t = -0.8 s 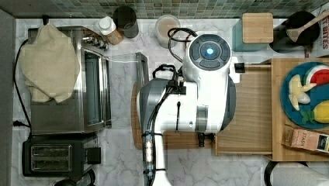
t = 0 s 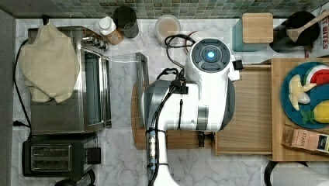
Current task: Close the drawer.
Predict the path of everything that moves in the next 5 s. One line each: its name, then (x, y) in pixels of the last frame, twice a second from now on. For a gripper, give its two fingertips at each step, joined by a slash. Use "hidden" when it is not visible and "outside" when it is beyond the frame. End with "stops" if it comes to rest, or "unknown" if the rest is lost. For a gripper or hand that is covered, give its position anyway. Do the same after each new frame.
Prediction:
wooden drawer with black handle: (245, 109) (245, 109) (245, 109) (245, 109) (245, 109) (246, 109) (248, 108) (265, 109) (288, 109) (302, 109) (302, 109)
gripper: (199, 90)/(195, 87) (193, 87)/(189, 86) (188, 103)/(184, 102) (191, 105)/(187, 104) (194, 105)/(190, 105) (197, 108)/(193, 108) (200, 108)/(197, 108) (211, 107)/(207, 108) (242, 107)/(238, 107) (255, 108)/(251, 108) (255, 107)/(251, 107)

